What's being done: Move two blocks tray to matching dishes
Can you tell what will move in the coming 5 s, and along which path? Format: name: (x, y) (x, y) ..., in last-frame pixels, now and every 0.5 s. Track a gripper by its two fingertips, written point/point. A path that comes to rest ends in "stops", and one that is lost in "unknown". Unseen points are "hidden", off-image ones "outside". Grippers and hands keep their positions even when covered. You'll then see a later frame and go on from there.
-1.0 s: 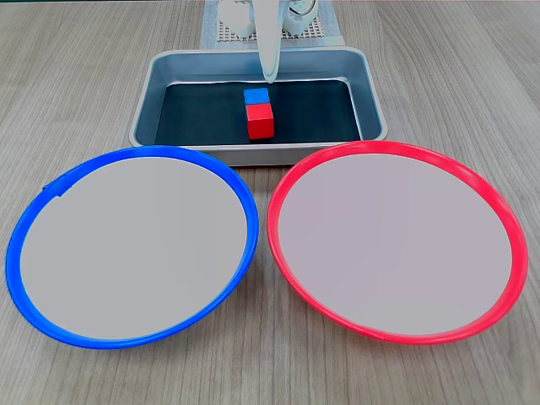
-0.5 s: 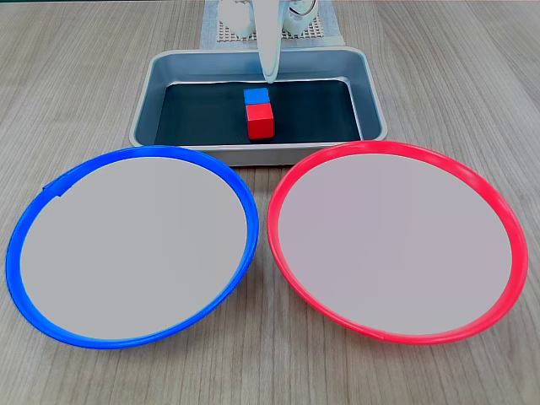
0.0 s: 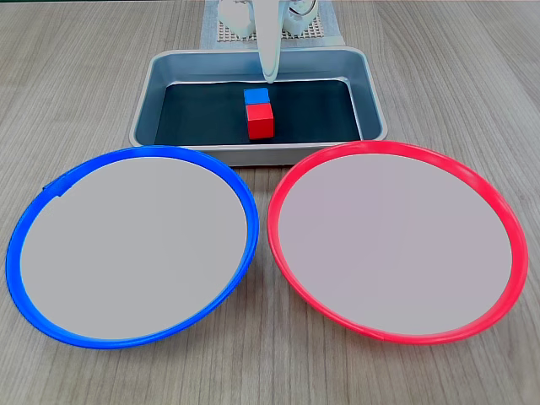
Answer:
blue cube: (257, 105) (257, 105) (257, 105) (257, 105) (257, 105) (215, 167) (172, 230) (147, 271) (149, 279) stops
red cube: (260, 121) (260, 121) (260, 121) (260, 121) (260, 121) (261, 125) (262, 129) stops
white robot gripper: (270, 79)/(271, 83) (248, 57)/(254, 51) (214, 53)/(266, 55) (228, 103)/(282, 95) (236, 107)/(284, 100) (197, 145)/(252, 138) (158, 182)/(220, 177) (158, 182)/(218, 175) (217, 125)/(261, 114) (233, 133)/(272, 116) (243, 149)/(273, 134)

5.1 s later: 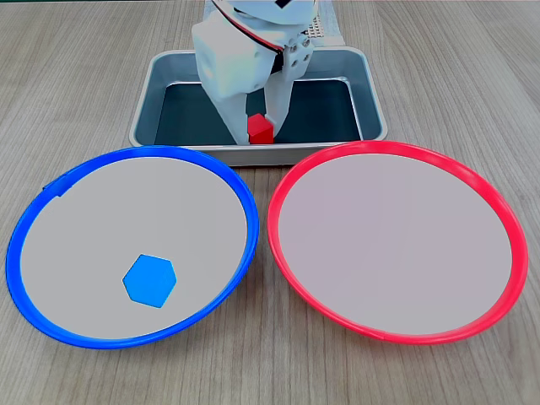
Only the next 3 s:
red cube: (260, 132) (367, 120) (366, 157) (357, 197) (351, 224) stops
white robot gripper: (245, 150)/(273, 136) (344, 134)/(391, 138) (321, 108)/(352, 112) (290, 81)/(302, 84) (269, 66)/(270, 70) (270, 79)/(271, 82) (270, 79)/(271, 83)

